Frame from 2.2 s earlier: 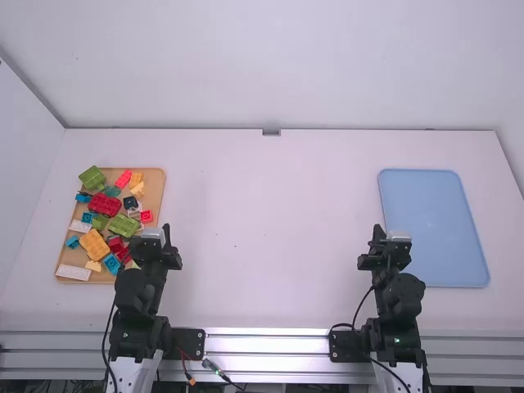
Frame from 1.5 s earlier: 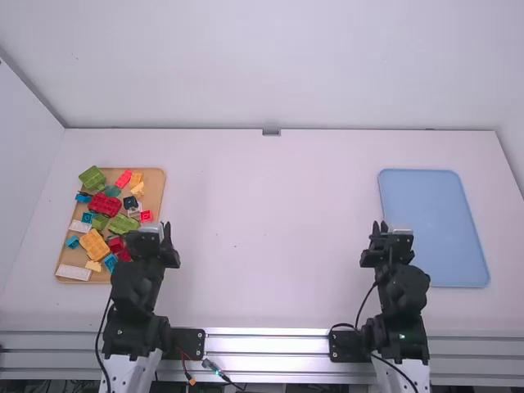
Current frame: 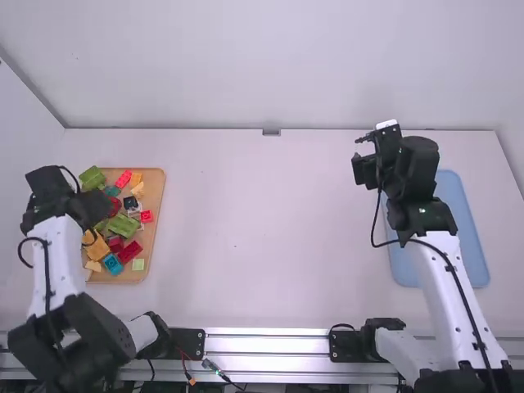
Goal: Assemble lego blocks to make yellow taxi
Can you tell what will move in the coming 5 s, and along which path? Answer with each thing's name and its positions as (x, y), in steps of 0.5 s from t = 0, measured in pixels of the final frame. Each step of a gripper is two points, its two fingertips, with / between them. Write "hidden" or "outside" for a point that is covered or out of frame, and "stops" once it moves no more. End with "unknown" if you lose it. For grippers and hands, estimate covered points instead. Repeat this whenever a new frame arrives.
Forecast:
yellow wheeled car base: (94, 245) (94, 245) (94, 245) (95, 246) (97, 247) (100, 248) (100, 244) (109, 226) (118, 208) (169, 217) (230, 233)
robot's left gripper: (76, 227)/(104, 204) (61, 259)/(91, 235) (72, 250)/(100, 233) (82, 256)/(107, 240) (84, 257)/(109, 241) (88, 257)/(111, 242) (89, 257)/(110, 243) (89, 255)/(107, 243) (101, 215)/(119, 204) (210, 200)/(224, 212) (256, 224)/(260, 246)

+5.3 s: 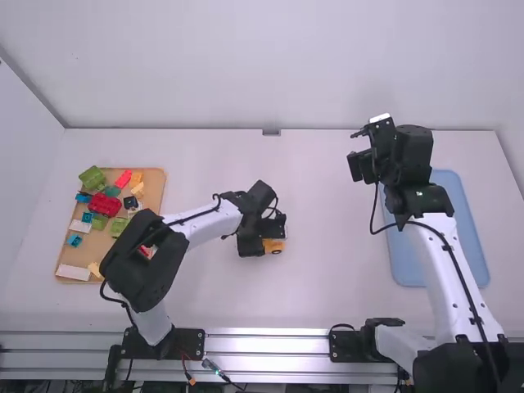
robot's left gripper: (255, 228)/(256, 252) (252, 212)/(255, 244) (144, 182)/(179, 195) (97, 202)/(130, 188) (103, 181)/(133, 170) (108, 175)/(137, 181) (123, 182)/(143, 191) (127, 192)/(144, 198) (135, 191)/(147, 198) (136, 192)/(146, 197) (138, 194)/(143, 197)
robot's right gripper: (353, 153)/(392, 139) (353, 151)/(392, 137) (354, 151)/(393, 137) (353, 153)/(393, 139) (353, 153)/(392, 139) (353, 153)/(392, 139) (343, 152)/(381, 136) stops

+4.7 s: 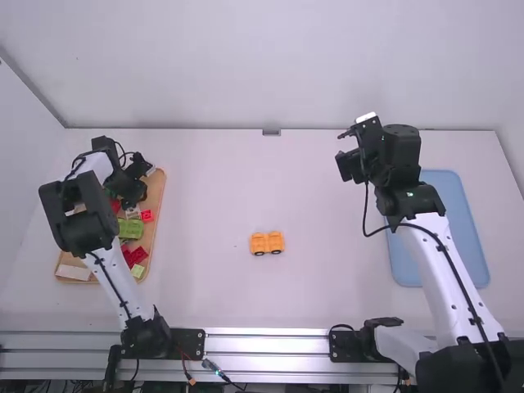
small yellow brick: hidden hidden hidden hidden hidden hidden hidden hidden hidden (267, 199) (289, 198)
robot's left gripper: (136, 192)/(145, 198) (138, 194)/(143, 197) (133, 186)/(138, 188) (139, 155)/(144, 157) (218, 168)/(223, 173) (252, 187)/(257, 192) (260, 188)/(264, 193) (264, 187)/(269, 191) (270, 190)/(274, 195) (266, 186)/(278, 197) (247, 180)/(273, 199)
robot's right gripper: (341, 152)/(379, 136) (341, 152)/(379, 136) (333, 150)/(371, 132) (318, 142)/(355, 132) (300, 153)/(325, 149) (280, 177)/(293, 163) (281, 189)/(291, 172) (266, 192)/(276, 182) (266, 188)/(272, 183) (267, 186)/(270, 184) (288, 193)/(294, 193)

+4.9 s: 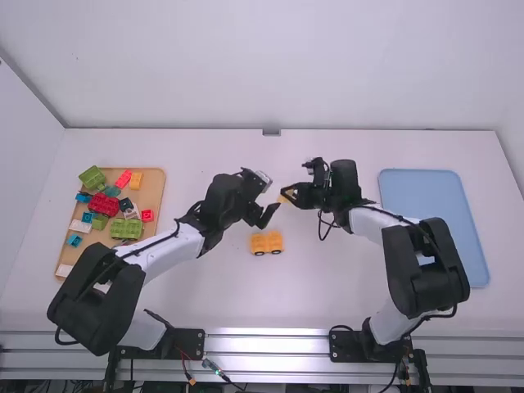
small yellow brick: (286, 196) (311, 207) (312, 220) (311, 236) (309, 241) stops
robot's left gripper: (254, 182)/(279, 204) (216, 166)/(246, 177) (206, 164)/(237, 172) (207, 166)/(238, 173) (207, 167)/(238, 174) (207, 167)/(238, 174) (207, 167)/(238, 174) (214, 171)/(243, 184) (251, 196)/(258, 229) (259, 219)/(258, 254) (262, 219)/(263, 252)
robot's right gripper: (282, 190)/(287, 189) (310, 197)/(318, 199) (316, 212)/(320, 220) (315, 230)/(318, 238) (312, 236)/(314, 244) (310, 226)/(316, 257) (311, 213)/(317, 245) (303, 199)/(321, 203) (311, 192)/(336, 175) (310, 213)/(327, 187) (306, 241)/(311, 211)

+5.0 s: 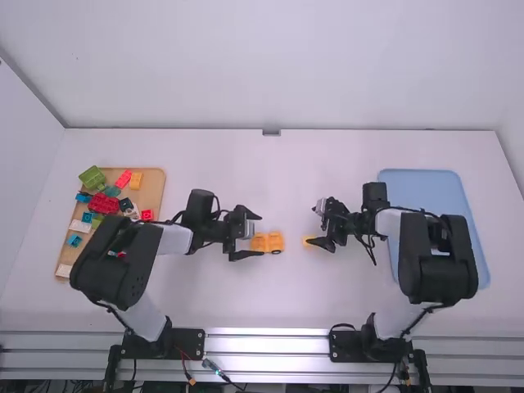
small yellow brick: (309, 242) (309, 241) (309, 240) (309, 239) (307, 236) (305, 229) (303, 223) (291, 218) (279, 233) (277, 239) (276, 244)
robot's left gripper: (262, 219)/(262, 252) (262, 224)/(263, 255) (262, 221)/(263, 253) (262, 222)/(263, 253) (263, 221)/(264, 253) (268, 230)/(268, 261) (268, 230)/(269, 261) (267, 230)/(269, 260) (268, 233)/(269, 256) stops
robot's right gripper: (307, 239)/(312, 209) (307, 250)/(308, 221) (308, 245)/(308, 231) (309, 243)/(308, 235) (305, 241)/(305, 232) (304, 235)/(303, 226) (303, 230)/(302, 221) (290, 223)/(290, 214) (278, 238)/(278, 228) (277, 243)/(277, 234) (276, 249)/(276, 240)

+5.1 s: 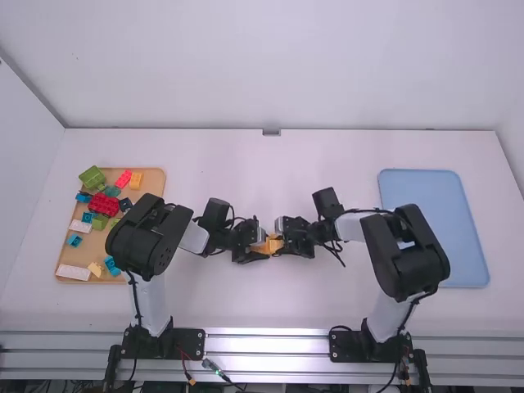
robot's right gripper: (276, 250)/(276, 242) (276, 248)/(275, 239) (276, 248)/(275, 239) (272, 250)/(271, 241) (274, 247)/(274, 238) (274, 247)/(274, 238) (274, 250)/(274, 235) (275, 246)/(275, 229) (271, 235)/(271, 235) (272, 241)/(272, 241) (270, 243)/(270, 243)

